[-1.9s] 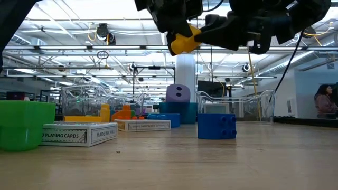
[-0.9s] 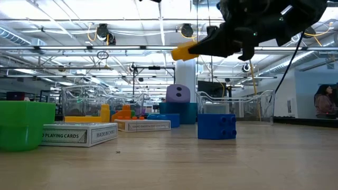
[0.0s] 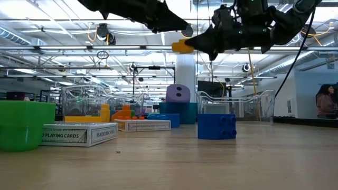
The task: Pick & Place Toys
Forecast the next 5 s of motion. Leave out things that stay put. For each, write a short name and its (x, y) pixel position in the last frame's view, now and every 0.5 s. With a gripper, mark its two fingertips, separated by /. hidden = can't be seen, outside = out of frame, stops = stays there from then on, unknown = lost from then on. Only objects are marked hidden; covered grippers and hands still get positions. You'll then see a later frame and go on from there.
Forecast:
yellow toy block: (183, 46) (183, 39) (184, 34) (185, 28) (187, 24) (173, 27) (151, 33) (128, 39) (113, 56) (102, 82) (101, 102)
robot's left gripper: (185, 27)/(186, 25) (187, 27)/(187, 25) (181, 33)/(185, 32) (184, 31)/(187, 27) (185, 29)/(187, 25) (186, 28)/(188, 24) (182, 30)/(184, 27) (135, 37)/(135, 36) (103, 60)/(104, 59) (93, 84)/(95, 83) (92, 102)/(93, 101)
robot's right gripper: (185, 42)/(185, 43) (186, 41)/(186, 41) (187, 30)/(187, 30) (188, 20)/(188, 21) (188, 17)/(188, 18) (189, 17)/(188, 19) (194, 17)/(190, 24) (203, 30)/(199, 38) (205, 40)/(200, 48) (206, 42)/(201, 50) (207, 44)/(202, 51)

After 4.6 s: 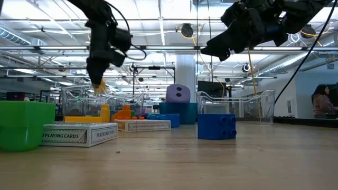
yellow toy block: (99, 87) (101, 103) (104, 107) (104, 113) stops
robot's left gripper: (93, 88)/(94, 87) (93, 103)/(94, 102) (97, 105)/(97, 104) (91, 97)/(91, 94) (112, 49)/(113, 46) (109, 47)/(110, 44) (128, 38)/(126, 32) (137, 57)/(135, 53) (141, 53)/(140, 49) (141, 55)/(138, 47) (145, 59)/(142, 53)
robot's right gripper: (207, 43)/(202, 51) (207, 44)/(202, 51) (207, 44)/(202, 51) (207, 44)/(202, 51) (207, 44)/(202, 51) (206, 44)/(201, 51) (198, 52)/(193, 58) (191, 59)/(186, 66) (190, 69)/(187, 74) (191, 63)/(186, 70) (188, 69)/(184, 74)

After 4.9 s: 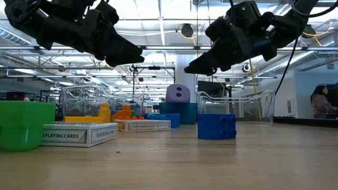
large blue toy block: (164, 120) (164, 120) (164, 120) (164, 120) (164, 120) (164, 120) (165, 119) (166, 117) (164, 114) (163, 96) (161, 57)
robot's left gripper: (145, 59)/(142, 52) (144, 62)/(142, 57) (142, 65)/(141, 61) (142, 65)/(141, 61) (142, 65)/(141, 61) (142, 65)/(141, 61) (142, 65)/(141, 61) (142, 65)/(141, 61) (142, 65)/(141, 61) (144, 60)/(142, 57) (148, 44)/(147, 48)
robot's right gripper: (189, 65)/(185, 70) (177, 88)/(175, 92) (176, 103)/(176, 106) (176, 113)/(176, 116) (176, 112)/(175, 115) (176, 112)/(175, 115) (176, 113)/(175, 114) (175, 113)/(175, 113) (173, 111)/(173, 111) (172, 100)/(172, 100) (175, 53)/(175, 53)

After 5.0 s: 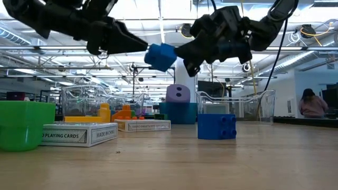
large blue toy block: (161, 57) (166, 51) (167, 39) (159, 33) (139, 26) (120, 19) (108, 48) (108, 66) (112, 79) (116, 94) (114, 104)
robot's left gripper: (148, 44)/(147, 48) (158, 39)/(156, 48) (167, 34)/(167, 45) (170, 32)/(170, 38) (165, 11)/(166, 15) (126, 11)/(128, 12) (113, 50)/(114, 51) (110, 70)/(111, 70) (117, 85)/(118, 85) (117, 98)/(119, 97) (120, 102)/(121, 101)
robot's right gripper: (175, 53)/(175, 53) (179, 40)/(179, 40) (181, 32)/(181, 32) (181, 31)/(181, 31) (191, 16)/(185, 23) (193, 22)/(186, 31) (186, 45)/(181, 53) (188, 53)/(183, 61) stops

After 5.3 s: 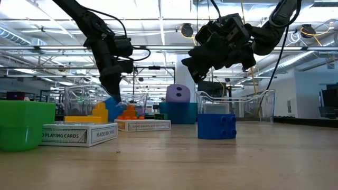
small dark green block: (161, 119) (161, 119) (161, 119) (161, 119) (161, 119) (161, 119) (161, 119) (161, 119) (161, 119) (160, 119) (157, 109)
robot's left gripper: (118, 102)/(119, 101) (122, 101)/(123, 100) (120, 91)/(122, 90) (113, 71)/(114, 68) (113, 59)/(112, 54) (121, 58)/(119, 49) (135, 49)/(135, 43) (138, 53)/(138, 47) (138, 53)/(138, 47) (138, 53)/(138, 47) (138, 51)/(139, 44)
robot's right gripper: (188, 53)/(183, 61) (188, 53)/(183, 61) (188, 54)/(183, 61) (190, 57)/(184, 65) (192, 64)/(187, 72) (176, 83)/(177, 85) (165, 96)/(168, 98) (155, 112)/(162, 111) (159, 117)/(167, 115) (163, 118)/(167, 117) (161, 110)/(163, 109)

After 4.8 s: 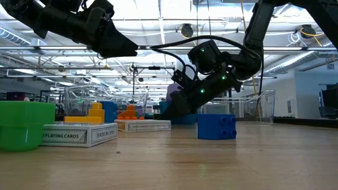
small dark green block: (160, 119) (153, 94) (147, 72) (144, 63) (143, 59) (143, 59) (144, 60) (144, 60) (143, 60) (132, 58) (121, 54)
robot's left gripper: (138, 53)/(138, 47) (141, 50)/(142, 41) (137, 54)/(138, 41) (145, 62)/(144, 46) (146, 69)/(145, 51) (145, 66)/(144, 47) (145, 70)/(145, 53) (146, 65)/(144, 57) (142, 67)/(141, 58) (135, 61)/(134, 56) (117, 59)/(117, 56)
robot's right gripper: (164, 117)/(166, 117) (155, 87)/(156, 85) (151, 74)/(151, 69) (148, 65)/(148, 60) (147, 61)/(147, 56) (149, 63)/(149, 57) (148, 61)/(149, 56) (148, 62)/(149, 55) (150, 64)/(151, 54) (153, 67)/(154, 55) (156, 70)/(158, 59)

